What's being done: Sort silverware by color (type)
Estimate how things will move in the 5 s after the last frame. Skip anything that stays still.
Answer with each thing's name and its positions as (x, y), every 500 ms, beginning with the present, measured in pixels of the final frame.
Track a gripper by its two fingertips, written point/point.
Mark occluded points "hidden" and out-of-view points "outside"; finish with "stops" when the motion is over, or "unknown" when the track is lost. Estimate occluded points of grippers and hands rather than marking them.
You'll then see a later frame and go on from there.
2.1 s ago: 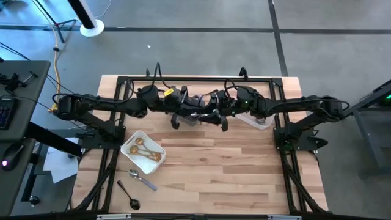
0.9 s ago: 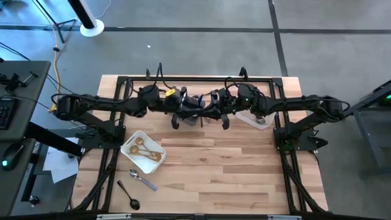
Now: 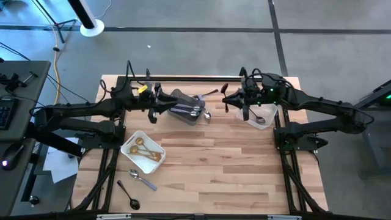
black spoon: (225, 97) (224, 99) (224, 101) (223, 102) (223, 103) (223, 103) (223, 103) (234, 105) (249, 107) (249, 109) (249, 111)
robot's right gripper: (223, 100)/(223, 100) (220, 103)/(220, 103) (220, 104)/(220, 104) (220, 105)/(220, 105) (220, 105)/(220, 105) (220, 106)/(220, 106) (220, 106)/(220, 106) (224, 102)/(224, 102) (251, 103)/(251, 103) (258, 109)/(258, 109) (256, 111)/(256, 111)

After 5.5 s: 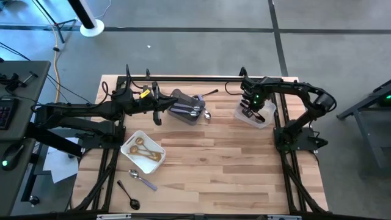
robot's right gripper: (254, 112)/(254, 112) (254, 113)/(256, 111) (253, 114)/(257, 112) (248, 106)/(251, 104) (246, 100)/(248, 97) (224, 96)/(225, 92) (218, 106)/(218, 105) stops

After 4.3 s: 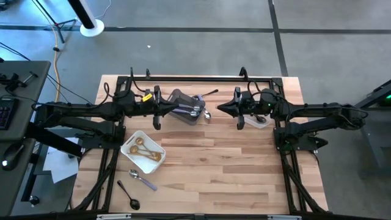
robot's left gripper: (179, 105)/(179, 105) (179, 104)/(179, 104) (179, 104)/(179, 104) (170, 132)/(170, 133) (151, 162)/(151, 163) (147, 179)/(144, 188) (153, 188)/(149, 197) (153, 187)/(149, 195) (155, 186)/(151, 193) stops

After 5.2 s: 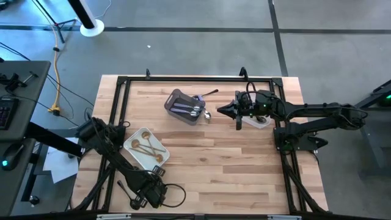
robot's left gripper: (155, 185)/(152, 190) (156, 185)/(153, 190) (155, 185)/(152, 190) (155, 185)/(151, 189) (155, 187)/(152, 190) (155, 187)/(152, 190) (153, 190)/(153, 190) (153, 190)/(153, 190) (161, 192)/(161, 192) (160, 187)/(160, 187) (152, 186)/(152, 186)
robot's right gripper: (217, 110)/(217, 110) (217, 111)/(217, 111) (217, 111)/(217, 111) (217, 111)/(217, 111) (217, 111)/(217, 111) (217, 113)/(217, 113) (217, 114)/(217, 114) (217, 114)/(217, 114) (218, 116)/(218, 116) (219, 118)/(219, 118) (219, 120)/(219, 120)

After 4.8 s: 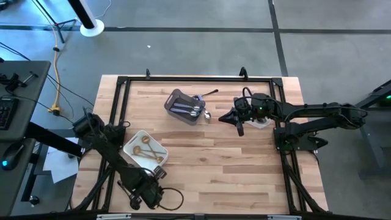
robot's left gripper: (154, 187)/(154, 187) (153, 187)/(153, 187) (152, 187)/(152, 187) (153, 188)/(153, 188) (163, 191)/(163, 191) (172, 185)/(172, 185) (155, 187)/(155, 187) (151, 184)/(151, 184) (153, 182)/(151, 184) (156, 189)/(156, 189) (157, 189)/(157, 189)
robot's right gripper: (219, 119)/(219, 119) (219, 119)/(219, 119) (219, 118)/(219, 118) (219, 119)/(219, 119) (219, 119)/(219, 119) (220, 122)/(220, 122) stops

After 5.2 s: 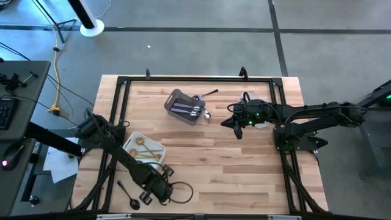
silver spoon with lavender handle: hidden hidden (153, 187) (153, 187) (153, 187) (153, 187) (154, 188) (158, 190) (167, 180) (180, 152) (194, 124)
robot's left gripper: (162, 188)/(162, 188) (162, 183)/(162, 183) (154, 188)/(153, 189) (154, 184)/(151, 187) (154, 182)/(151, 185) (154, 184)/(152, 187) (153, 186)/(152, 187) (155, 188)/(155, 188) (163, 188)/(163, 189) (179, 157)/(179, 158) (198, 122)/(198, 123)
robot's right gripper: (221, 124)/(221, 124) (221, 124)/(221, 124) (222, 123)/(222, 123) (222, 123)/(222, 123) (222, 123)/(222, 123) (222, 123)/(222, 123) (222, 123)/(222, 123) (222, 123)/(222, 123) (222, 123)/(222, 123) (222, 126)/(222, 126) (231, 126)/(231, 126)

